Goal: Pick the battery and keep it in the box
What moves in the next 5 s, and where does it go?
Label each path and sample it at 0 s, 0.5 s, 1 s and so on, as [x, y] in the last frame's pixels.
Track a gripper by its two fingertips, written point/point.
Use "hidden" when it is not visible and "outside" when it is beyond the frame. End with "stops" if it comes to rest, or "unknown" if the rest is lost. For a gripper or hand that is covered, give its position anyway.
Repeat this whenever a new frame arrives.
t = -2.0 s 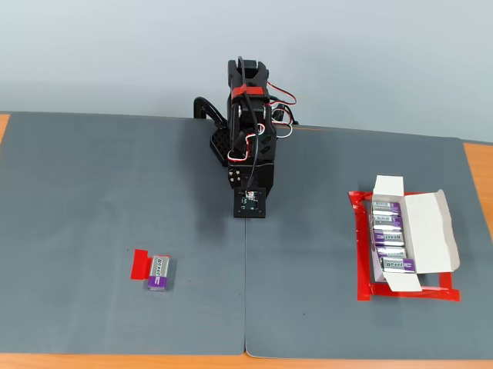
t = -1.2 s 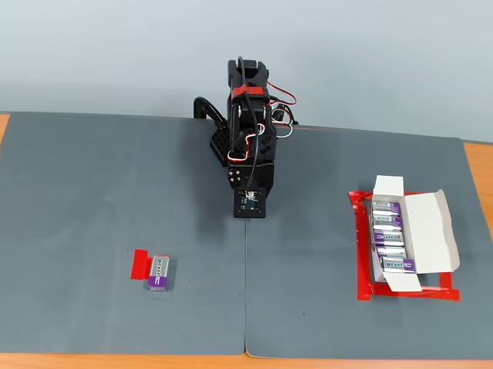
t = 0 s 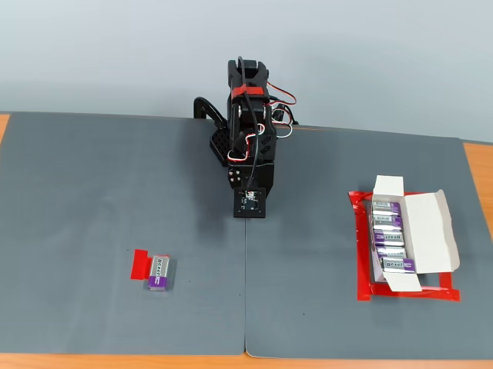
gripper: [249, 219]/[249, 219] [249, 219]/[249, 219] [247, 225]/[246, 225] [210, 233]/[210, 233] [161, 246]/[161, 246] [165, 255]/[164, 255] [167, 258]/[141, 252] [169, 265]/[144, 260] [175, 270]/[150, 266] [173, 273]/[148, 268] [172, 275]/[148, 269]

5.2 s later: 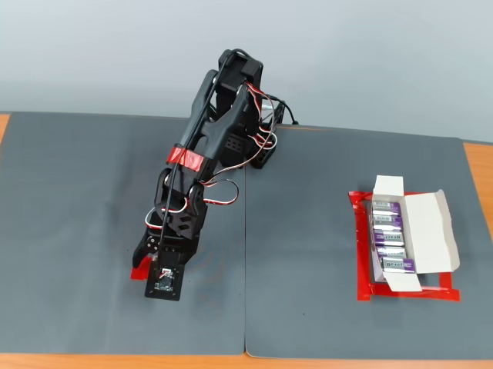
silver and purple 9V battery: hidden hidden hidden hidden [209, 257] [273, 241] [337, 225] [390, 213] [393, 219] [395, 223] [393, 225]
gripper: [169, 275]/[145, 270] [169, 275]/[159, 272] [167, 275]/[157, 273] [167, 272]/[156, 270] [217, 263]/[205, 263] [308, 254]/[299, 258] [369, 224]/[365, 230] [393, 209]/[391, 216] [395, 213]/[394, 221] [393, 221]/[392, 229] [394, 223]/[393, 231]

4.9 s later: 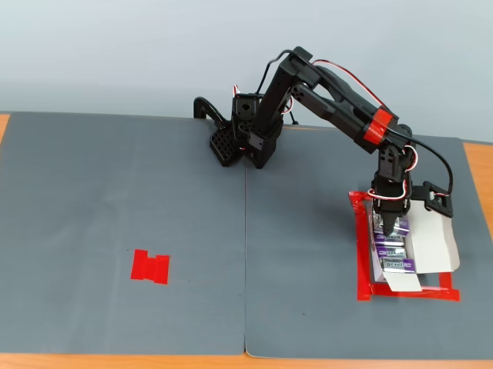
silver and purple 9V battery: [392, 224] [398, 227] [392, 240] stops
gripper: [391, 222]/[390, 230] [396, 224]/[395, 232] [396, 224]/[395, 237] [407, 217]/[407, 220] [381, 215]/[381, 216] [293, 213]/[293, 213] [251, 215]/[251, 215] [246, 224]/[246, 224] [250, 230]/[249, 230] [249, 217]/[249, 217] [249, 217]/[249, 217]

